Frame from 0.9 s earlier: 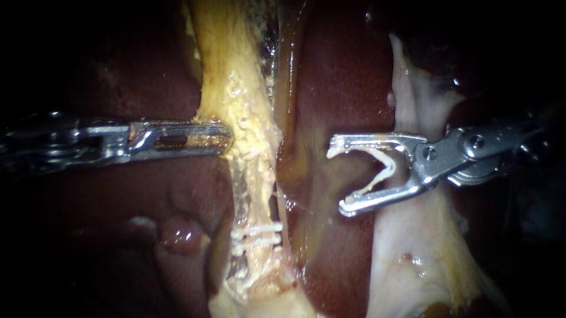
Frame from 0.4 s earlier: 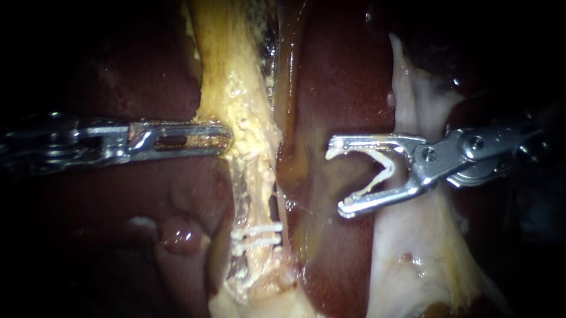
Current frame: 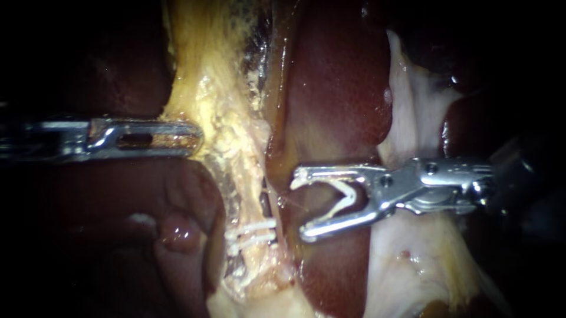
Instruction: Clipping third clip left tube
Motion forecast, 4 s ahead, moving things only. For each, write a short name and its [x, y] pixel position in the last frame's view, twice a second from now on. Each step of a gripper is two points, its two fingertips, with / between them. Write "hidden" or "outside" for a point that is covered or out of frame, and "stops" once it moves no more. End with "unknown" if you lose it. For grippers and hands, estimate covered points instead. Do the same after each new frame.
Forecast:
white surgical clip: [326, 201] [291, 212] [272, 215] [254, 217] [239, 218] [232, 224] [233, 193] [233, 178] [231, 183]
yellow gallbladder with duct: [230, 119] [220, 120] stops
left gripper: [203, 141]/[199, 133] [185, 144]/[182, 135] stops
right gripper: [294, 173]/[302, 235] [259, 192]/[269, 243] [244, 196]/[253, 243] [229, 200]/[237, 244] [213, 202]/[222, 241] [203, 212]/[221, 251] [204, 185]/[217, 213] [204, 175]/[211, 190] [204, 184]/[205, 190]

